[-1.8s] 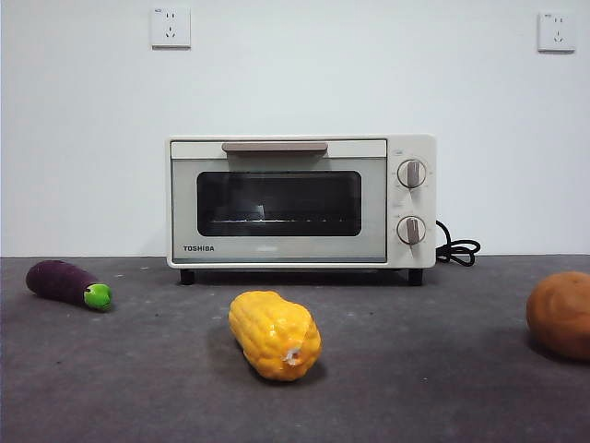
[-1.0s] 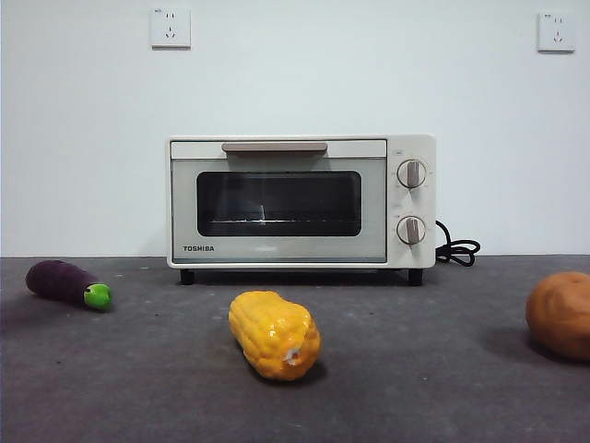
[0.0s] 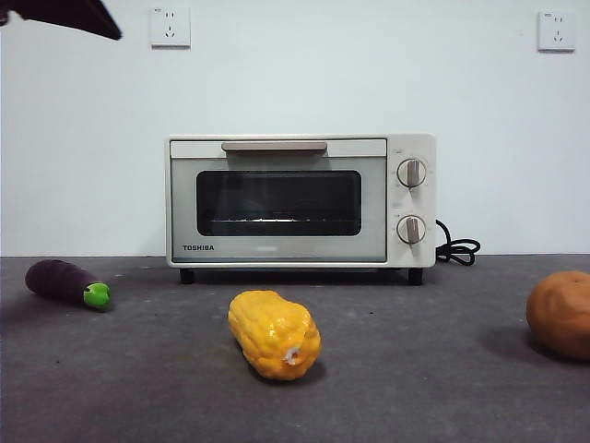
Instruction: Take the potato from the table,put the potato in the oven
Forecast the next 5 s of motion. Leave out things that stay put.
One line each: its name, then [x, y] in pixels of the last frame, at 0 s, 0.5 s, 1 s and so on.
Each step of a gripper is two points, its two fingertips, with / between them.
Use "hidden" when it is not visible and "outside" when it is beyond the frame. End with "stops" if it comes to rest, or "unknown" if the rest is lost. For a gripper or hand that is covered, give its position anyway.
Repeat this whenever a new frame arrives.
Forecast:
oven door with glass window: [278, 201] [278, 201] [278, 201] [278, 201] [278, 201] [278, 201] [277, 201] [275, 209] [273, 218] [272, 230] [271, 253]
left gripper: [118, 39]/[121, 35] [166, 67]/[169, 63] [211, 94]/[214, 90] [243, 122]/[246, 118] [240, 139]/[244, 136] [240, 143]/[245, 140] [237, 148]/[241, 145] [228, 172]/[233, 170] [230, 197]/[236, 195] [221, 229]/[227, 228] [214, 254]/[220, 254]

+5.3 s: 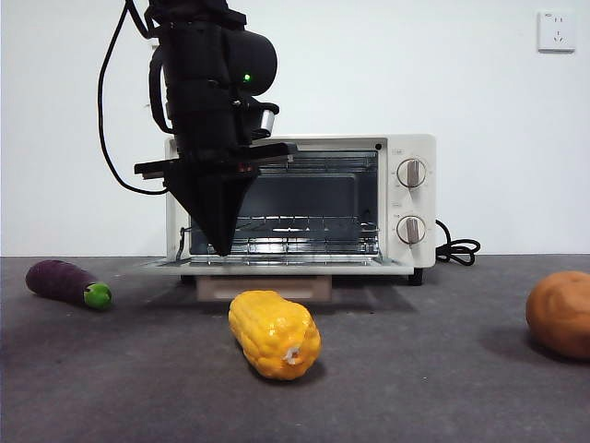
brown potato: [566, 316] [566, 316] [566, 316] [566, 316] [566, 316] [564, 316] [558, 304] [352, 154] [300, 138] [281, 170] [273, 191]
left gripper: [221, 256]/[227, 256] [238, 160]/[243, 159] outside outside outside outside outside outside outside outside outside
right gripper: outside outside [586, 111]/[588, 125] [534, 181]/[588, 190] [495, 277]/[588, 280] [510, 317]/[588, 317] [514, 312]/[588, 316] [323, 135]/[383, 164] [273, 122]/[327, 153] [256, 157]/[305, 185] [250, 180]/[296, 203]

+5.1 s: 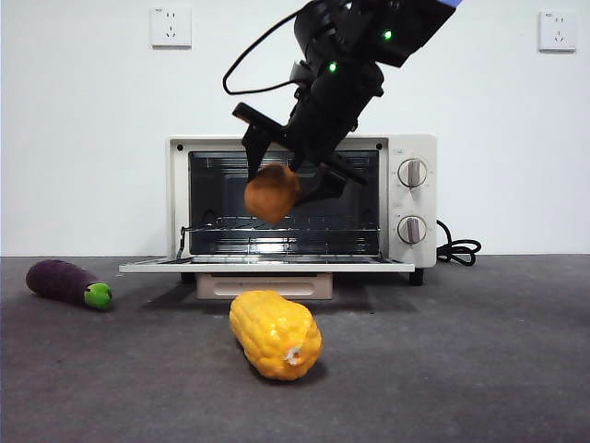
brown potato: [272, 193] [281, 195] [283, 199] [270, 205] stops
left gripper: outside outside outside outside outside [78, 174]/[85, 171] [89, 236]/[96, 232] [98, 277]/[105, 273] [103, 285]/[108, 281] [112, 292]/[118, 288] [125, 306]/[130, 302]
right gripper: [249, 182]/[295, 205] [259, 184]/[303, 207] [261, 190]/[311, 213] [255, 167]/[329, 194] outside outside outside outside outside outside outside

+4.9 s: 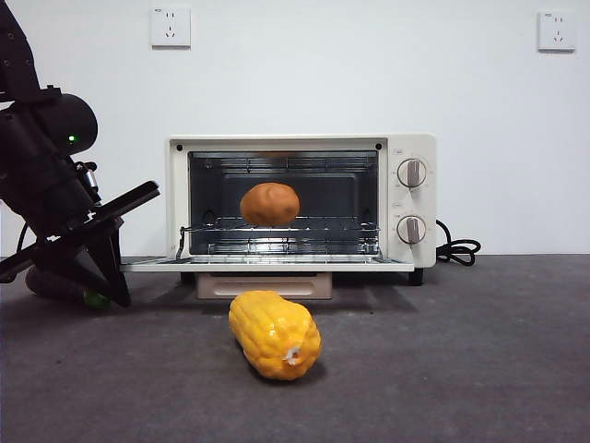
brown potato: [270, 205] [270, 205] [272, 203] [274, 193] [274, 191] [275, 195] [276, 200] stops
oven door with glass window: [269, 272] [269, 272] [271, 265] [274, 228] [276, 210] [278, 203] stops
left gripper: [124, 306]/[130, 303] [126, 303]/[131, 300] [130, 295]/[135, 291] [139, 228]/[144, 224] [154, 195]/[158, 191] [164, 167]/[167, 163] [166, 149]/[170, 146] [172, 118]/[175, 115] [167, 79]/[170, 76] outside outside

